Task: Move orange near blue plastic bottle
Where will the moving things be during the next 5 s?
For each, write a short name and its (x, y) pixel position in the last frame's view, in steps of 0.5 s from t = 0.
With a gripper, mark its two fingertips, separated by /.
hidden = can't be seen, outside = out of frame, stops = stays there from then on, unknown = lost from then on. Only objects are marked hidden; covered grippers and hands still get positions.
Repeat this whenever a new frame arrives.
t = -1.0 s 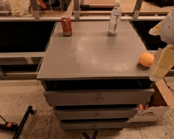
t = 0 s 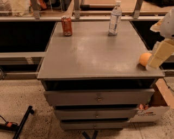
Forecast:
orange: (147, 59) (147, 59) (147, 59) (147, 59) (147, 59) (146, 59) (146, 59) (147, 58) (149, 52) (144, 38) (133, 24)
robot gripper with yellow fingers: (150, 68)/(151, 29) (147, 66)/(151, 31) (145, 64)/(151, 33) (144, 66)/(150, 37) (143, 68)/(149, 42) (142, 68)/(147, 48) (141, 65)/(144, 54) (143, 65)/(145, 52) (144, 58)/(145, 46) (139, 44)/(141, 32) (128, 30)/(131, 18)

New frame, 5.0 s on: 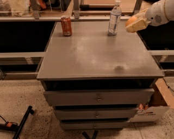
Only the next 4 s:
orange: (133, 24) (133, 24) (133, 24) (134, 23) (132, 25) (128, 28) (126, 30) (124, 33) (122, 35)
robot gripper with yellow fingers: (128, 30)/(131, 18) (128, 30)/(131, 18) (128, 29)/(131, 18) (128, 28)/(132, 18) (127, 29)/(131, 20) (124, 32)/(127, 23) (121, 35)/(127, 24) (118, 37)/(129, 23) (116, 40)/(132, 22)

